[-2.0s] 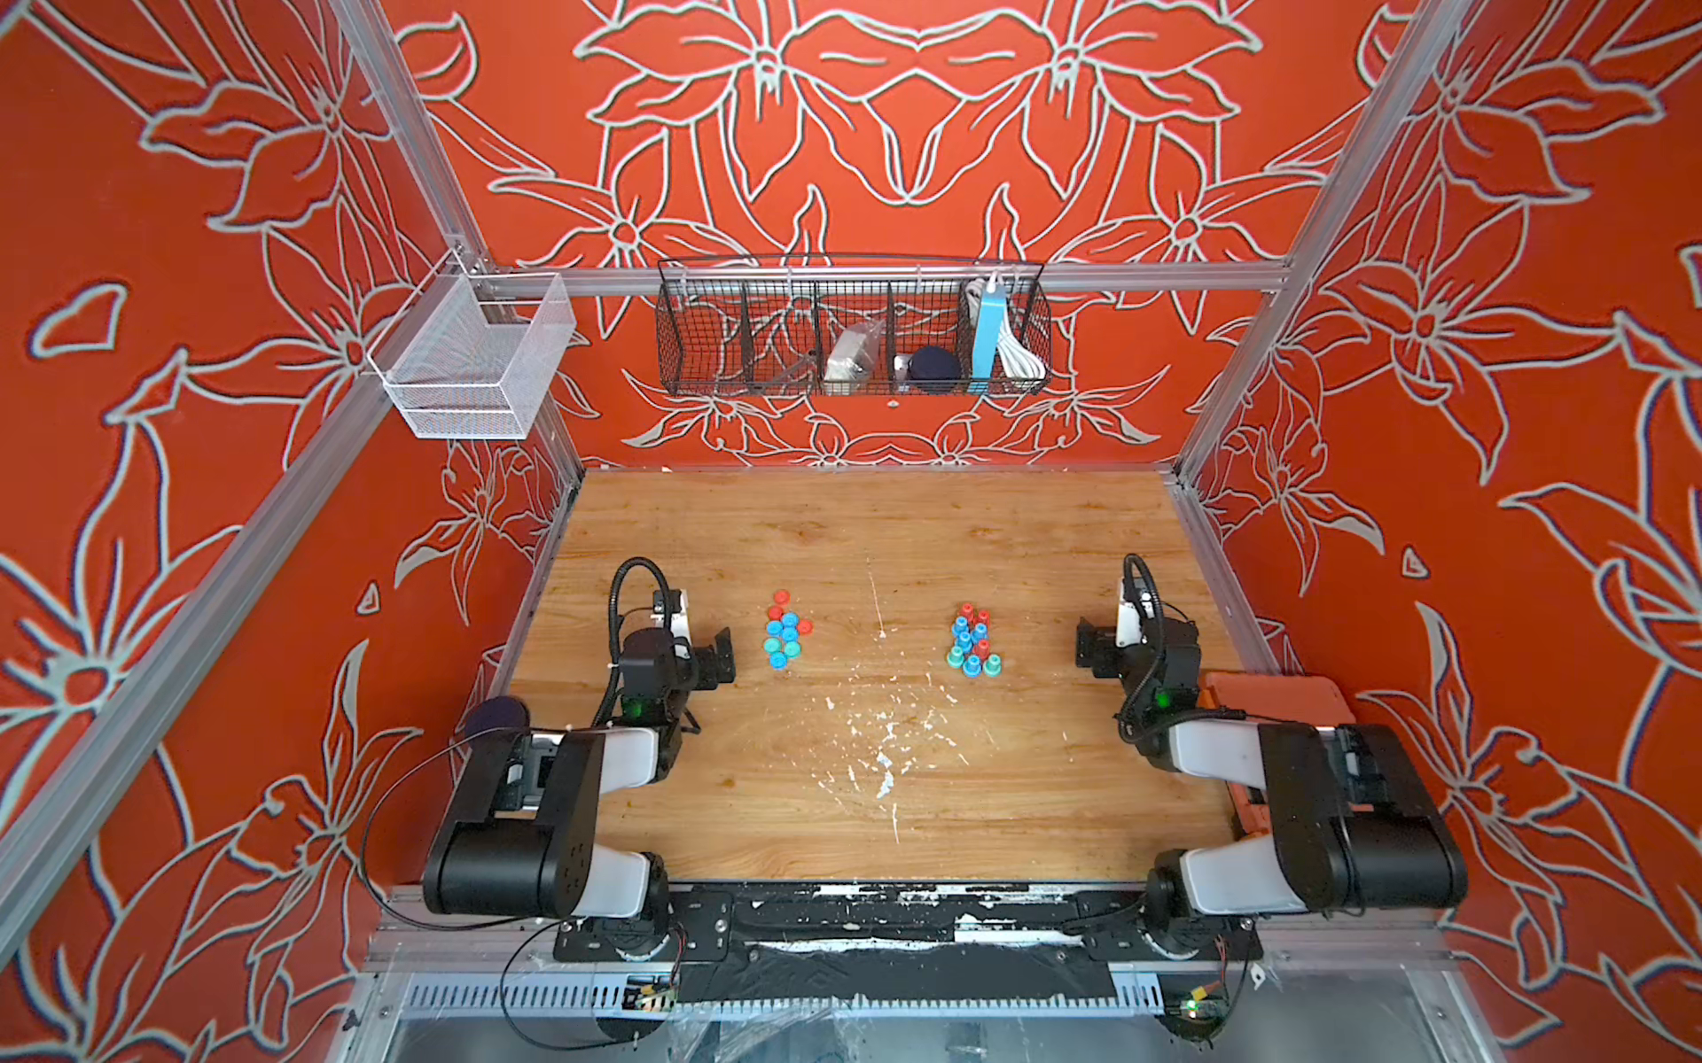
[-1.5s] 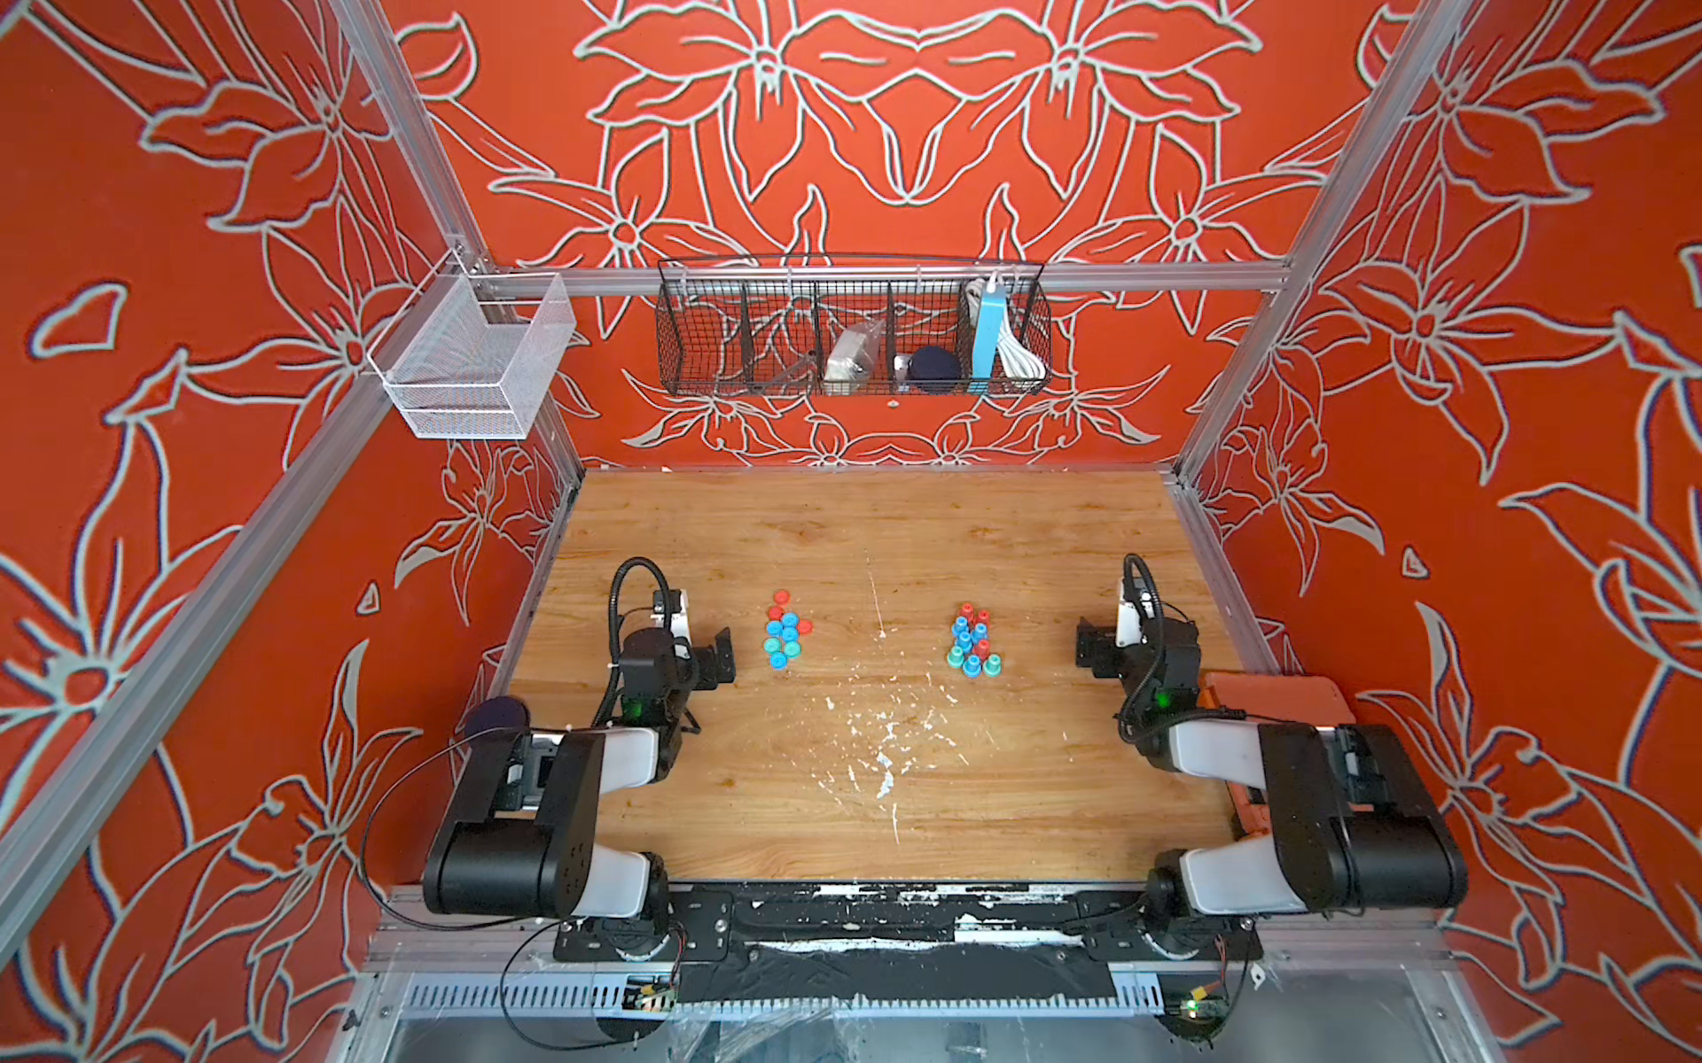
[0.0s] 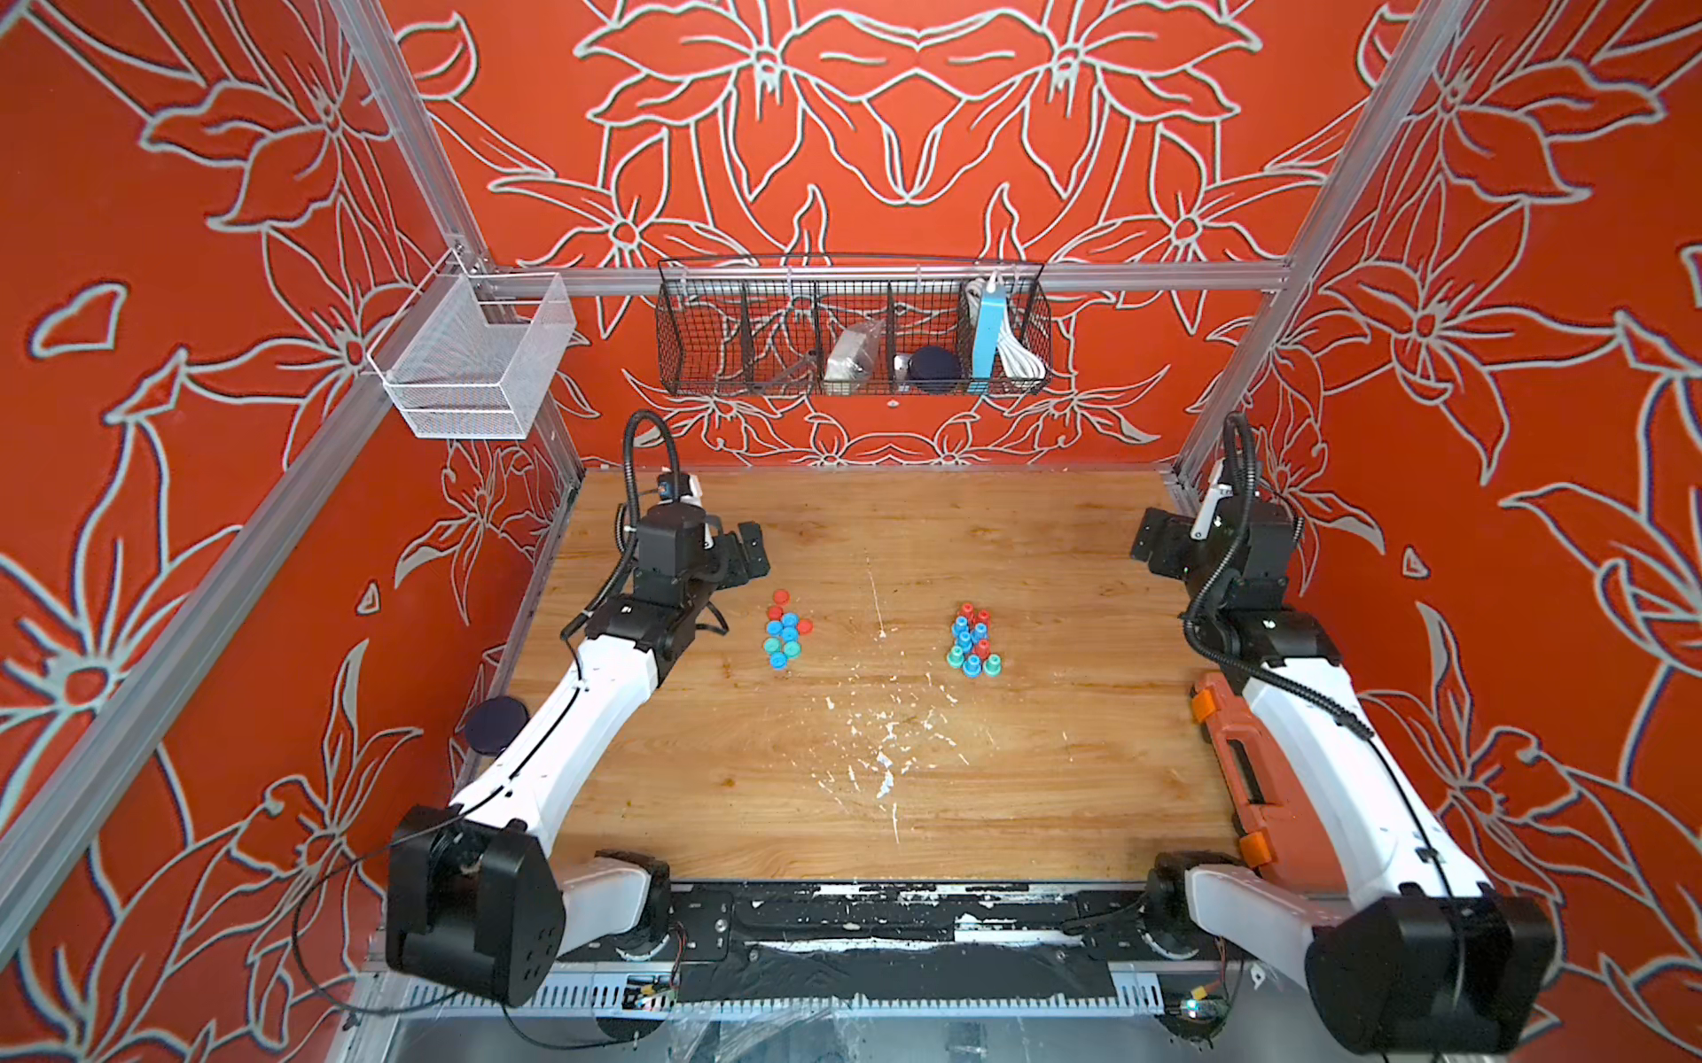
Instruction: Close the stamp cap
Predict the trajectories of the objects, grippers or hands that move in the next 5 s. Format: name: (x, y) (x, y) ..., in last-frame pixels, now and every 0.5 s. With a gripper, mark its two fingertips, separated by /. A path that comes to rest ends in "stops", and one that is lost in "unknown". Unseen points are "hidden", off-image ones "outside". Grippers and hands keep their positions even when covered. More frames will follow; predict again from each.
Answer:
left gripper: (766, 571)/(758, 542) (771, 587)/(778, 566) (776, 603)/(798, 590) (774, 593)/(800, 585) (771, 598)/(795, 590) (771, 598)/(793, 590) (773, 598)/(791, 592) (774, 598)/(790, 593) (782, 598)/(798, 593) (843, 619)/(859, 619) (861, 626)/(879, 627)
right gripper: (1133, 555)/(1144, 526) (1090, 570)/(1097, 543) (1048, 585)/(1050, 561) (1040, 590)/(1042, 566) stops

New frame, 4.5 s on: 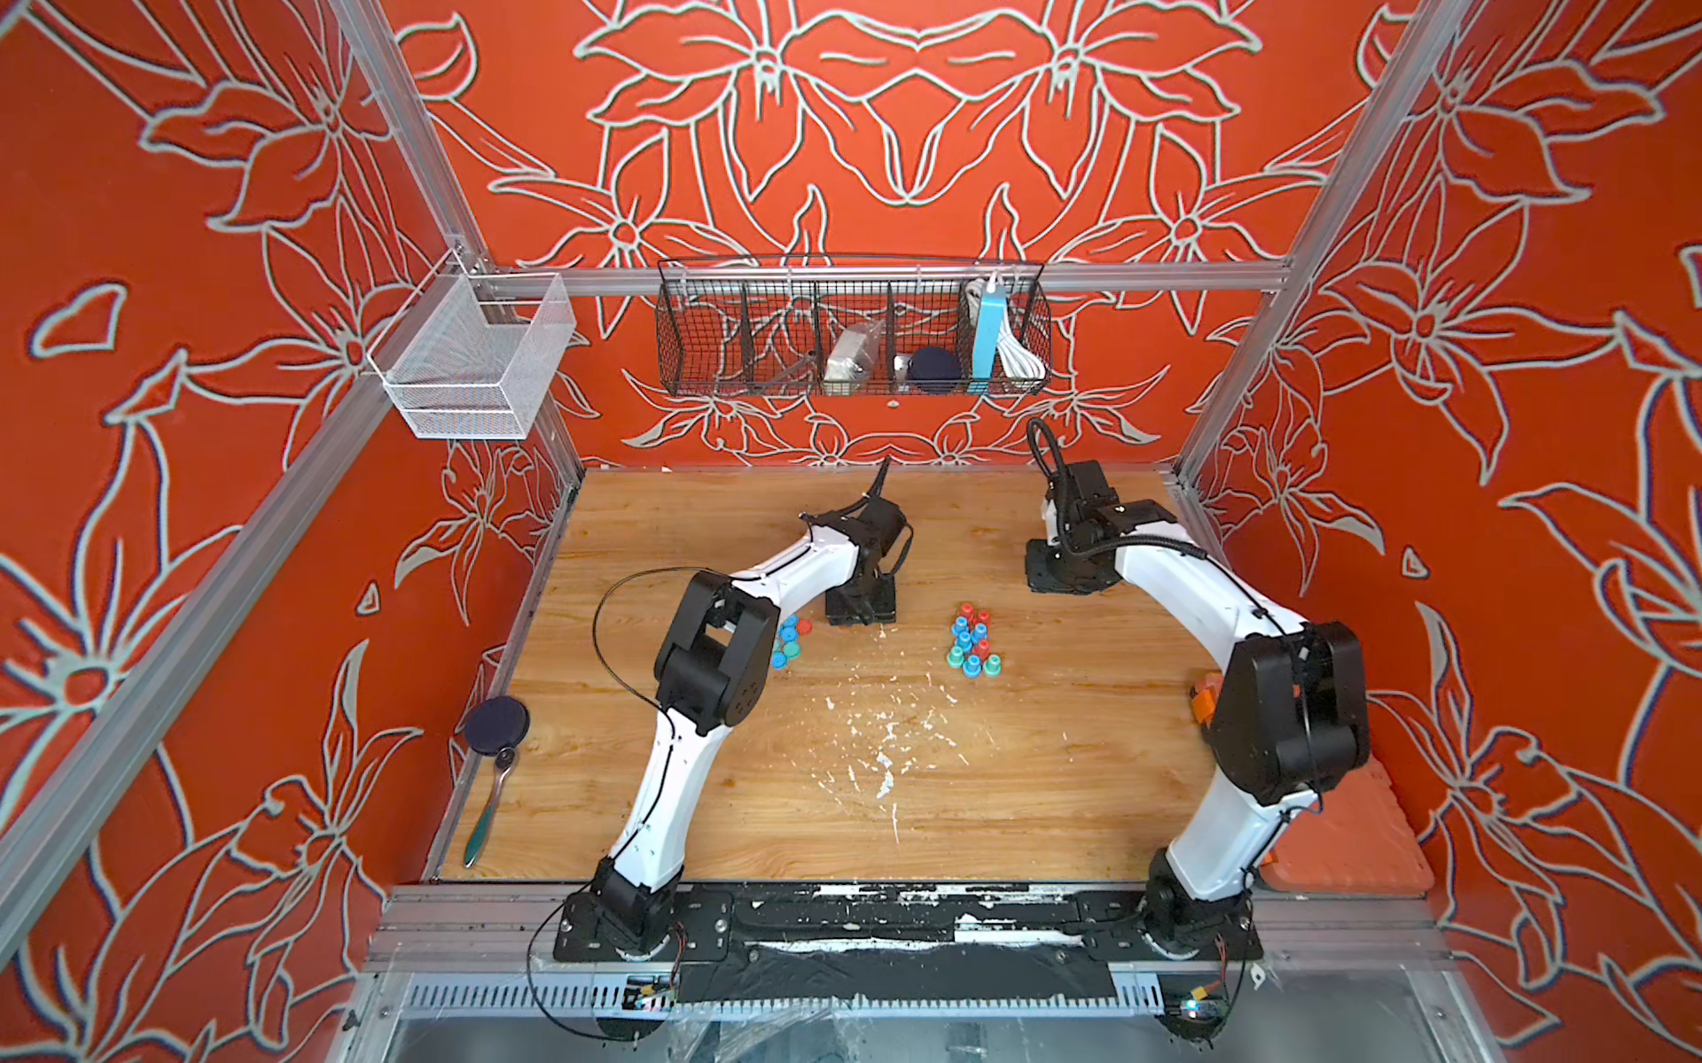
left gripper: (843, 619)/(859, 619) (861, 626)/(879, 627) (871, 630)/(892, 632) (860, 636)/(884, 638) (836, 650)/(860, 651) (820, 659)/(844, 658) (810, 657)/(834, 654) stops
right gripper: (1026, 585)/(1029, 561) (1033, 588)/(1036, 564) (1034, 587)/(1037, 563) (1017, 585)/(1024, 565) (988, 591)/(1006, 582) (969, 597)/(993, 594) (959, 595)/(983, 592) (955, 604)/(979, 601) stops

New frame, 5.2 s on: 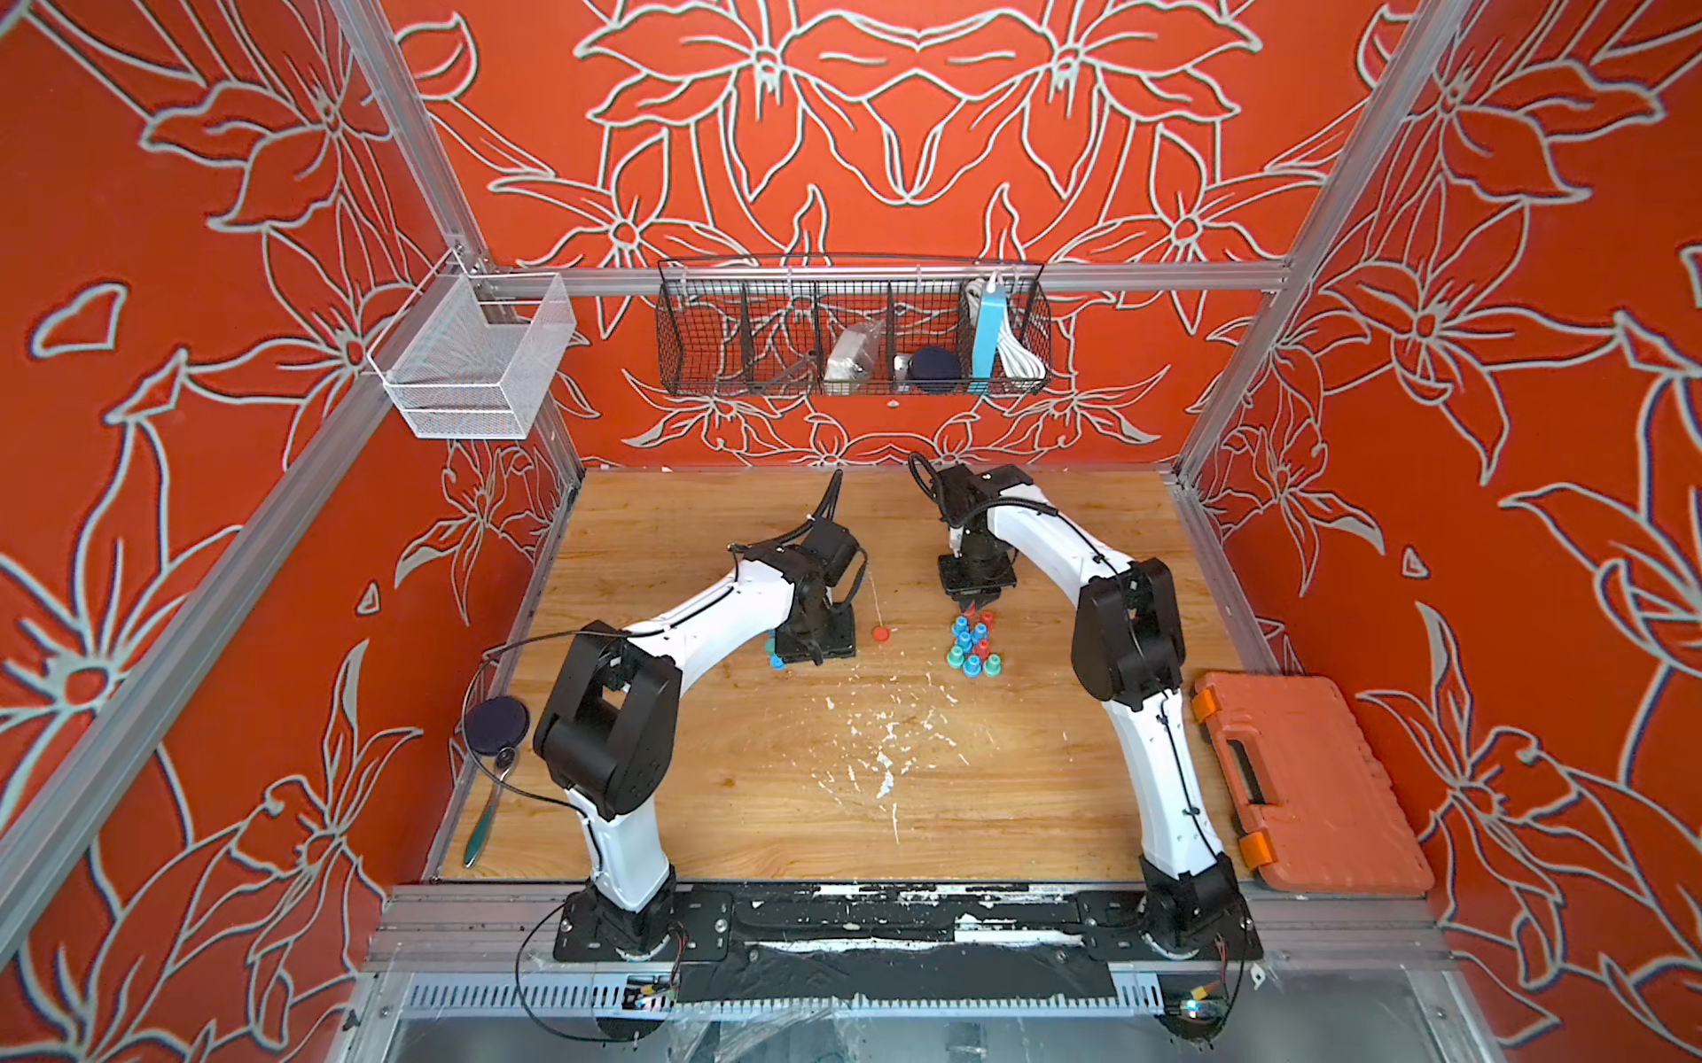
small red stamp: (965, 606) (933, 600) (907, 608) (886, 625) (883, 627) (880, 630) (880, 630) (880, 630) (882, 630) (886, 630) (895, 624)
left gripper: (803, 659)/(827, 656) (786, 663)/(810, 660) (777, 666)/(801, 664) stops
right gripper: (957, 606)/(976, 603) (925, 600)/(944, 596) (899, 609)/(918, 604) (878, 627)/(896, 622) (875, 627)/(891, 622) (872, 630)/(891, 625) (872, 630)/(891, 625) (872, 630)/(891, 625) (874, 630)/(892, 625) (878, 632)/(896, 626) (887, 626)/(906, 621)

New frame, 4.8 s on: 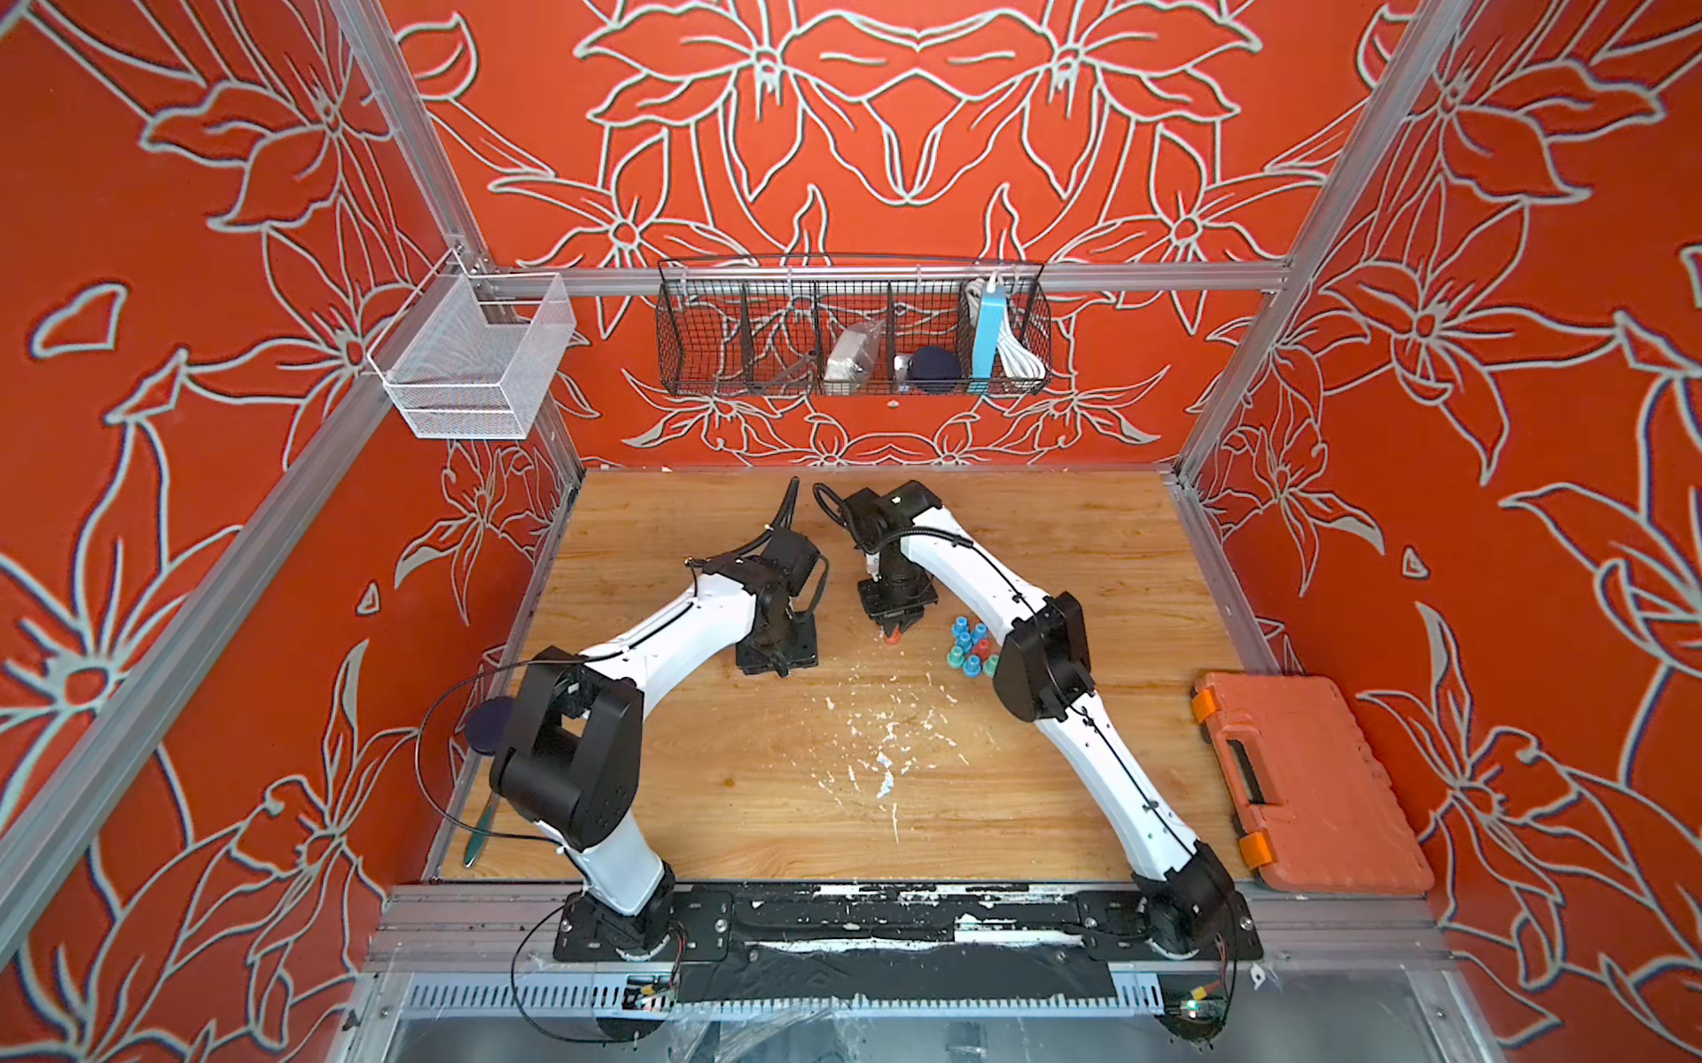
red stamp cap: (888, 632) (910, 614) (923, 598) (927, 589) stops
small red stamp: (888, 630) (910, 611) (923, 595) (927, 585) (932, 575) stops
left gripper: (769, 670)/(792, 667) (769, 670)/(792, 667) (771, 672)/(795, 670) (770, 672)/(794, 670) (769, 672)/(793, 670) (769, 672)/(792, 670) (769, 668)/(793, 665) (770, 652)/(794, 649) (781, 634)/(805, 632) (794, 625)/(818, 620) (795, 627)/(819, 621)
right gripper: (880, 632)/(899, 627) (902, 614)/(920, 609) (915, 598)/(933, 593) (919, 588)/(938, 584) (924, 577)/(943, 574) (924, 575)/(944, 571) (924, 575)/(946, 570) (930, 567)/(953, 564) (961, 563)/(985, 561) (1001, 571)/(1025, 568) (1010, 579)/(1034, 576)

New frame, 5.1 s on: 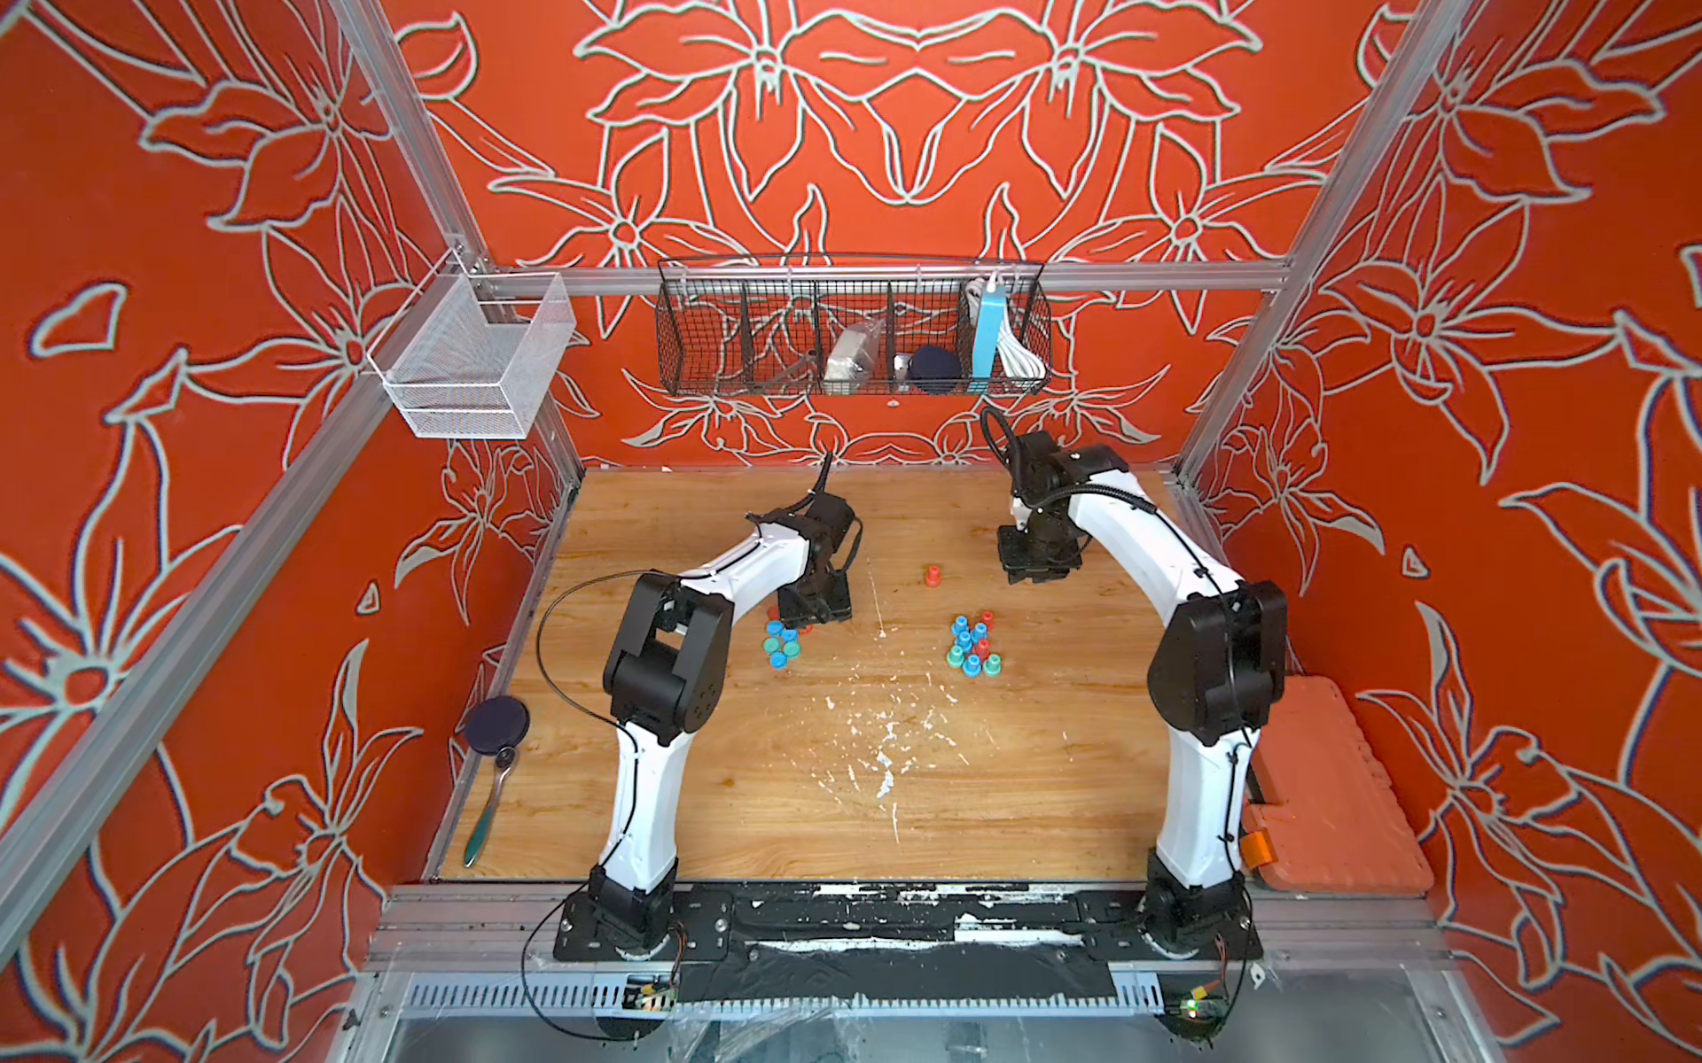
red stamp cap: (806, 627) (806, 627) hidden hidden hidden (872, 659) stops
left gripper: (795, 627)/(819, 622) (798, 627)/(814, 624) (809, 634)/(825, 632) (837, 646)/(853, 644) (866, 656)/(884, 656) (864, 652)/(886, 655) (866, 639)/(890, 642) (844, 646)/(868, 648) (815, 663)/(839, 663) (792, 672)/(816, 672) (789, 672)/(813, 670)
right gripper: (1011, 579)/(1034, 577) (1011, 579)/(1034, 577) (1012, 581)/(1036, 578) (1017, 585)/(1041, 583) (1022, 592)/(1046, 589) (1024, 598)/(1048, 596) (1021, 602)/(1045, 599) (1012, 605)/(1036, 603) (1003, 608)/(1027, 607) (997, 609)/(1021, 609) (982, 613)/(1006, 613)

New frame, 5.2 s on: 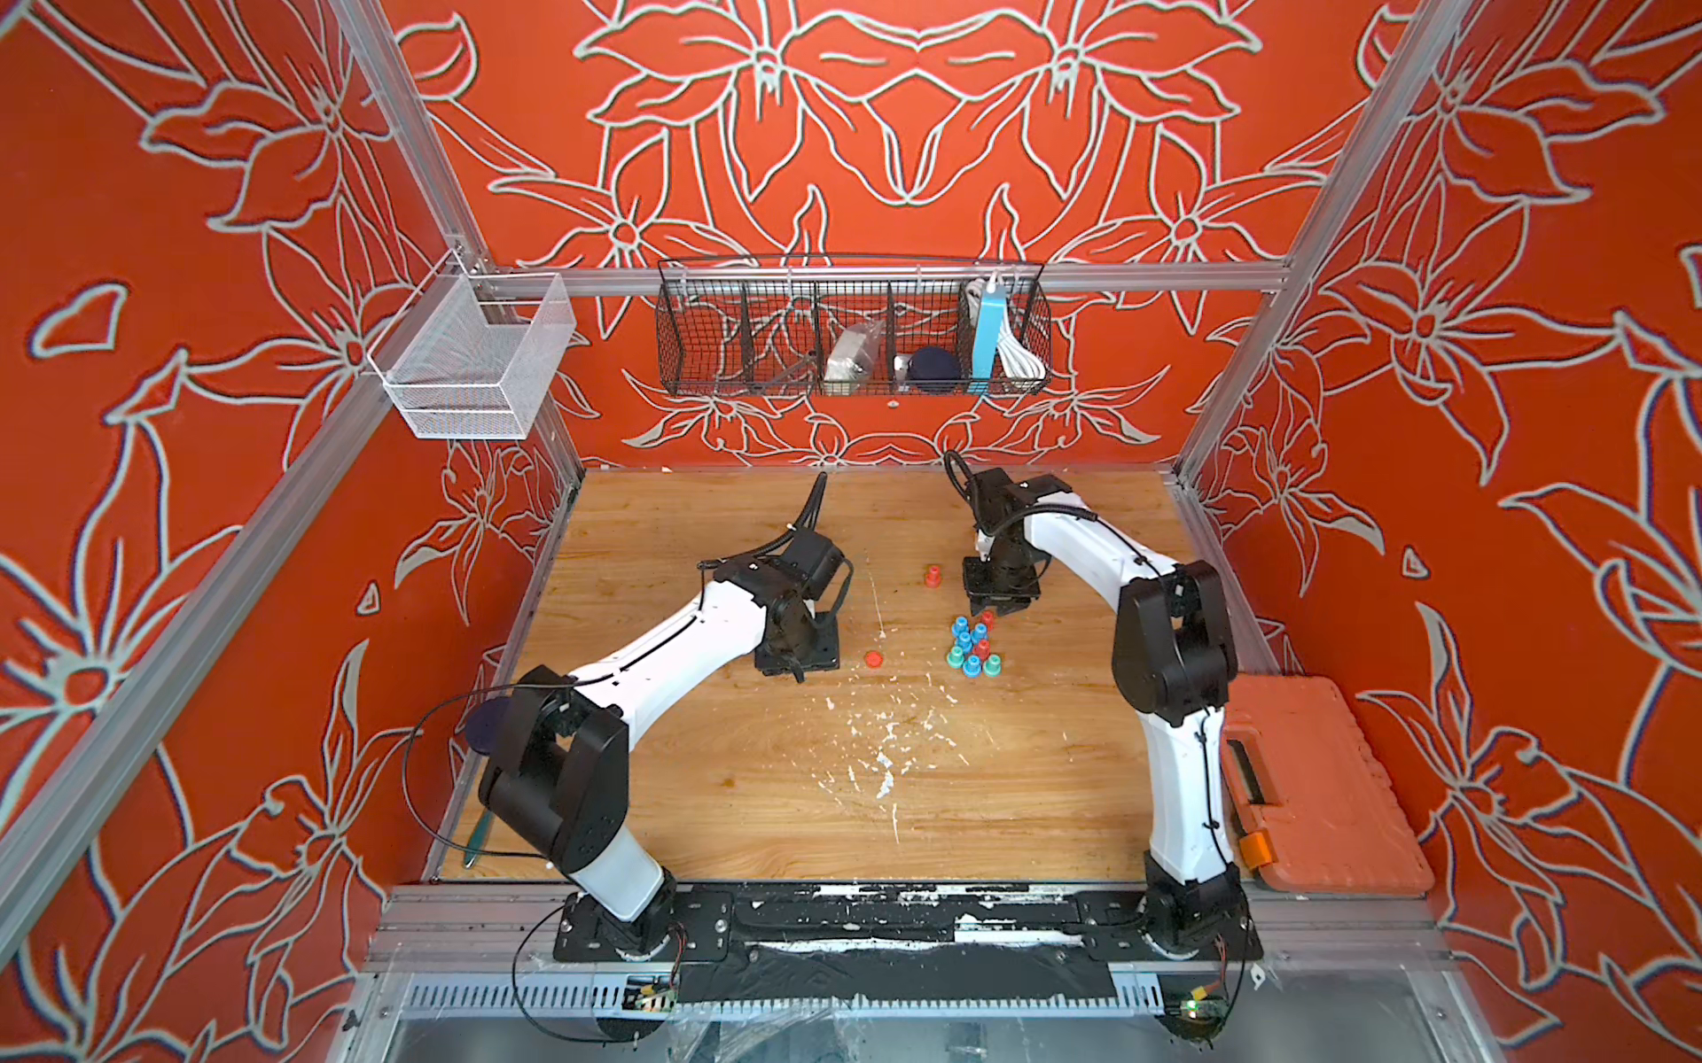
small red stamp: (987, 619) (987, 619) (987, 619) (987, 619) hidden (907, 609) (892, 624) (877, 640) (872, 648) stops
left gripper: (787, 672)/(811, 670) (784, 672)/(808, 670) (784, 672)/(808, 670) (783, 672)/(807, 670) (774, 669)/(798, 667) (757, 673)/(781, 669) (747, 684)/(771, 678) stops
right gripper: (976, 614)/(1000, 614) (976, 615)/(1000, 615) (977, 618)/(999, 618) (979, 619)/(997, 619) (969, 579)/(988, 578) (924, 585)/(943, 582) (884, 622)/(903, 618) (869, 640)/(888, 634) (864, 648)/(883, 643) stops

